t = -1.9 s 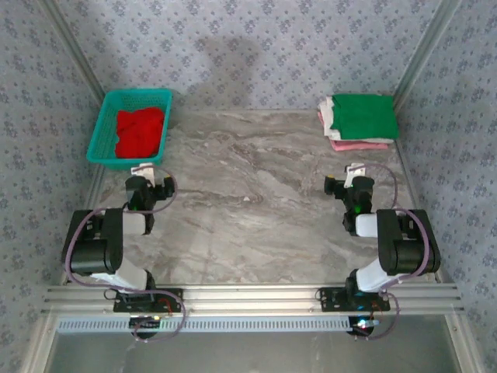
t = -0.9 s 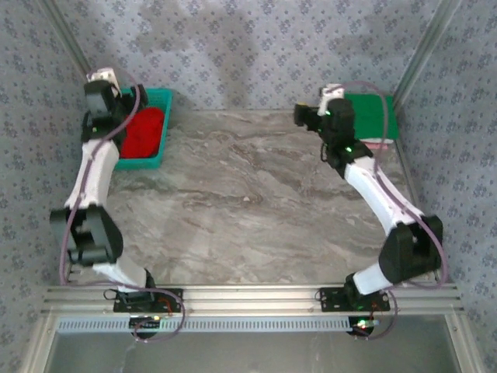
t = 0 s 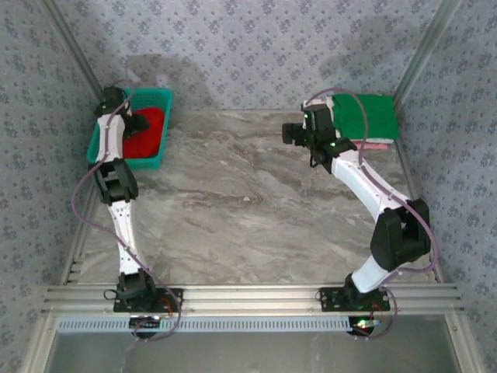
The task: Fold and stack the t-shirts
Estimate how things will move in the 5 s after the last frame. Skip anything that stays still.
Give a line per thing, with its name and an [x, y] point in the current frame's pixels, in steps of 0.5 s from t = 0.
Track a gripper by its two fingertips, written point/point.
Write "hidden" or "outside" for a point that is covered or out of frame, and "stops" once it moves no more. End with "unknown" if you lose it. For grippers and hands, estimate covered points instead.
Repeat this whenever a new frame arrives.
red t-shirt: [139, 133] [138, 130] [148, 89] [237, 142] [269, 212] [271, 217] [271, 217] [271, 217] [272, 215] [268, 208] [266, 204]
robot's left gripper: [131, 134]/[144, 128] [129, 103]/[129, 103] [140, 15]/[140, 15] [180, 43]/[194, 43] [184, 174]/[200, 173] [248, 226]/[259, 243] [268, 251]/[272, 273] [276, 262]/[277, 272] [261, 227]/[261, 227] [217, 159]/[217, 159] [200, 144]/[200, 144]
robot's right gripper: [289, 128]/[317, 127] [286, 128]/[313, 126] [289, 119]/[319, 118] [309, 119]/[341, 122] [296, 170]/[322, 169] [326, 190]/[348, 201] [333, 189]/[351, 204] [334, 177]/[352, 192] [336, 182]/[355, 197] [337, 197]/[356, 212] [343, 190]/[358, 202]

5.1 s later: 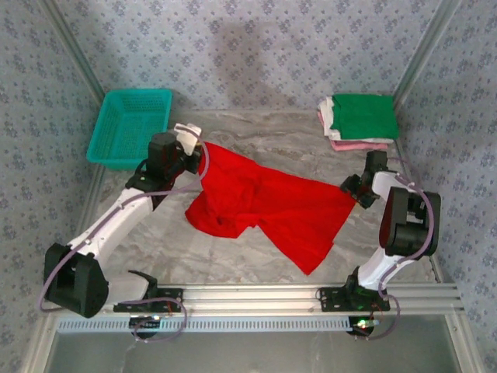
red t-shirt: [266, 203] [258, 197] [250, 190] [214, 220] [260, 210] [255, 193] [252, 180] stops
robot's left gripper: [197, 143]/[197, 143] [182, 135]/[182, 135] [126, 139]/[126, 139] [67, 145]/[67, 145] [173, 94]/[173, 94] [186, 92]/[199, 98] [162, 68]/[190, 74] [175, 174]/[198, 171] [187, 194]/[200, 191] [195, 192]/[195, 192] [179, 188]/[187, 185]
robot's right gripper: [344, 190]/[357, 200] [348, 178]/[348, 179] [371, 150]/[371, 151] [401, 162]/[402, 162] [348, 129]/[348, 130] [321, 119]/[329, 123] [317, 120]/[331, 125] [324, 163]/[333, 168] [319, 176]/[327, 181] [323, 181]/[330, 188] [326, 179]/[332, 186]

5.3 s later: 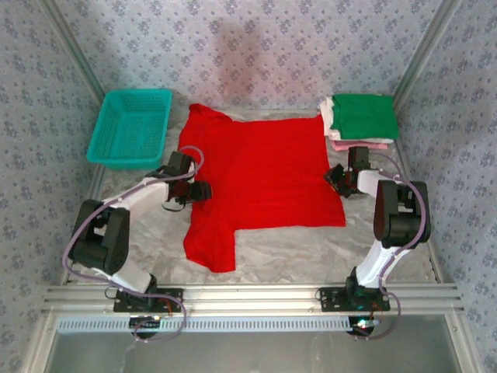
robot's left gripper: [194, 197]/[208, 194] [199, 198]/[200, 198] [177, 192]/[177, 192] [157, 207]/[165, 204] [170, 210]/[185, 204] [188, 252]/[203, 246] [197, 253]/[211, 247] [205, 251]/[209, 250] [197, 243]/[197, 243] [188, 243]/[188, 243] [186, 247]/[186, 247]
robot's right gripper: [326, 179]/[332, 186] [330, 179]/[335, 185] [336, 181]/[339, 186] [340, 184]/[345, 192] [337, 178]/[347, 188] [322, 190]/[334, 198] [323, 193]/[335, 201] [324, 196]/[336, 203] [336, 200]/[351, 212] [349, 219]/[359, 235] [350, 228]/[355, 236]

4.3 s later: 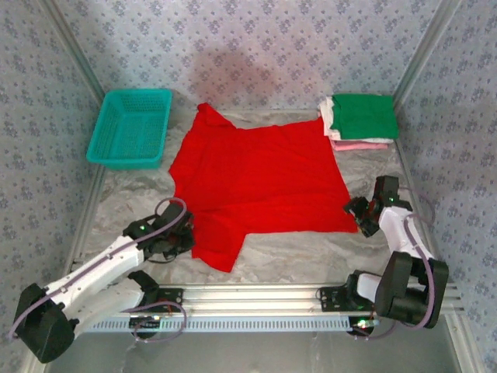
red t-shirt: [255, 183] [254, 183] [254, 183] [254, 183] [254, 183] [255, 180] [247, 179] [246, 184] [245, 179] stops
robot's left gripper: [188, 243]/[188, 243] [186, 249]/[186, 249] [186, 247]/[186, 247] [186, 247]/[186, 247] [185, 248]/[185, 248] [176, 230]/[176, 230] [143, 220]/[143, 220] [162, 204]/[162, 204] [173, 178]/[173, 178] [178, 166]/[178, 166] [179, 148]/[179, 148]
robot's right gripper: [347, 211]/[359, 226] [347, 223]/[355, 235] [351, 228]/[356, 235] [348, 222]/[353, 229] [349, 221]/[352, 225] [352, 217]/[353, 218] [346, 229]/[347, 229] [339, 223]/[340, 224] [337, 208]/[337, 209] [333, 207]/[335, 207] [332, 197]/[333, 198]

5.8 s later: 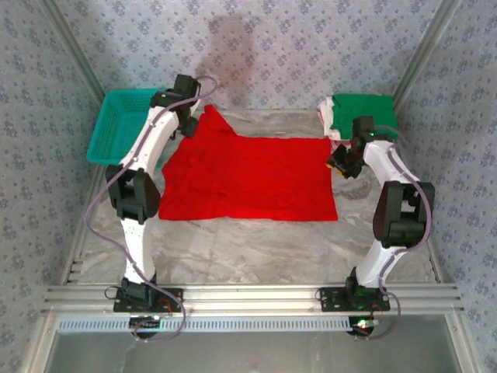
red t-shirt: [245, 173] [245, 173] [245, 173] [249, 183] stops
robot's left gripper: [171, 124]/[186, 130] [173, 172]/[183, 172] [184, 208]/[184, 208] [177, 216]/[178, 215] [188, 187]/[197, 184] [191, 194]/[198, 192] [206, 176]/[206, 176] [209, 164]/[220, 164] [202, 173]/[216, 172] [215, 166]/[218, 166] [211, 164]/[227, 166]
robot's right gripper: [330, 166]/[337, 172] [319, 190]/[320, 190] [316, 204]/[317, 205] [319, 219]/[319, 219] [316, 220]/[317, 220] [318, 218]/[318, 219] [318, 218]/[318, 219] [319, 218]/[320, 219] [317, 202]/[320, 204] stops

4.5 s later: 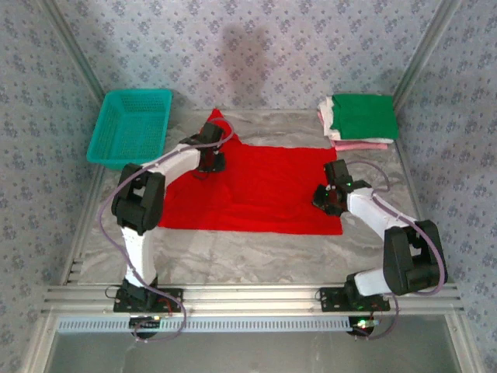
red t-shirt: [249, 183] [249, 183] [249, 183] [251, 180] [252, 178] [252, 181] [252, 187] [252, 192] [252, 192] [251, 192] [244, 194]
robot's left gripper: [215, 167]/[218, 167] [212, 163]/[228, 165] [210, 170]/[220, 170] [224, 154]/[229, 154] [198, 160]/[211, 160] [179, 197]/[186, 194] [177, 215]/[181, 212] [176, 218]/[181, 215] [177, 212]/[182, 208] [176, 218]/[181, 215] [171, 230]/[177, 224]
robot's right gripper: [316, 203]/[319, 205] [315, 204]/[319, 206] [314, 206]/[318, 208] [314, 206]/[318, 209] [314, 202]/[319, 204] [318, 208]/[319, 209] [326, 220]/[326, 220] [238, 164]/[245, 164] [218, 173]/[229, 172] [225, 170]/[225, 170] [226, 170]/[231, 170]

